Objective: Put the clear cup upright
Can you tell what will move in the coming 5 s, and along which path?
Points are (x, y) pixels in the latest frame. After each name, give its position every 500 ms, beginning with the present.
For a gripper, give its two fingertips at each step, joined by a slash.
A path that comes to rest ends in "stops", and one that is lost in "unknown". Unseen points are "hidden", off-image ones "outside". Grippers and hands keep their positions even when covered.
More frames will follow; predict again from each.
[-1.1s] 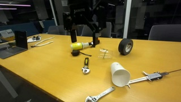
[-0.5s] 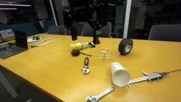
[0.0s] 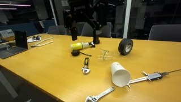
clear plastic cup: (106, 55) (106, 55) (107, 56) (107, 56) (107, 56) (109, 55) (111, 55) (114, 55) (111, 54) (108, 53) (104, 52)
gripper: (97, 42)/(76, 40) (97, 42)/(76, 41) (105, 39)/(86, 39) (106, 40)/(92, 42) (104, 50)/(92, 51) (109, 54)/(98, 55) (115, 52)/(104, 54) (117, 54)/(112, 55) (116, 54)/(115, 54) (110, 54)/(109, 54) (106, 53)/(105, 52)

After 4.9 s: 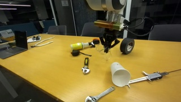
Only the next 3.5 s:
clear plastic cup: (104, 52) (101, 54) (99, 54) stops
gripper: (107, 53)/(106, 53) (104, 55)/(103, 54) (101, 57)/(100, 56) (101, 57)/(100, 56) (104, 57)/(98, 53) (107, 53)/(97, 47) (110, 33)/(97, 32) (97, 12)/(82, 16)

